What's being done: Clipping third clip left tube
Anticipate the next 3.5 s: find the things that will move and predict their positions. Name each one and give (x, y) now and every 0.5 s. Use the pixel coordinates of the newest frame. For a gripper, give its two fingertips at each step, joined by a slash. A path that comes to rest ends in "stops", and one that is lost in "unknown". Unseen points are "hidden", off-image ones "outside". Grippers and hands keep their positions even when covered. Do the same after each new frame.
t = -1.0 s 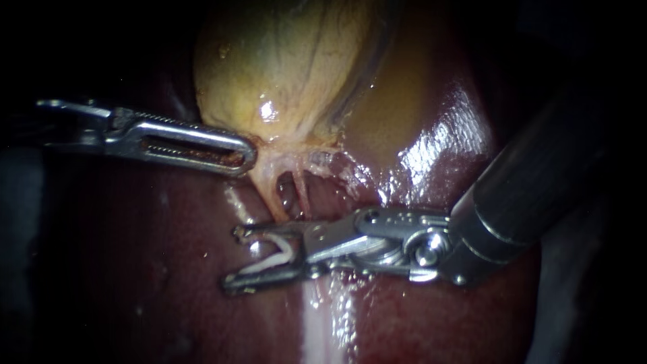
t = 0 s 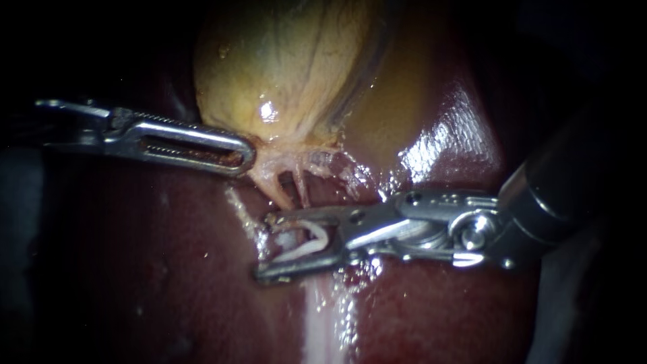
white surgical clip: (298, 244) (323, 223) (302, 226) (281, 228) (260, 230) (263, 212) (261, 210) (262, 216)
right gripper: (268, 219)/(255, 276) (291, 199)/(277, 258) (276, 200)/(260, 258) (253, 203)/(238, 258) (229, 205)/(215, 259) (228, 190)/(216, 242) (223, 203)/(218, 220) (223, 211)/(218, 226)

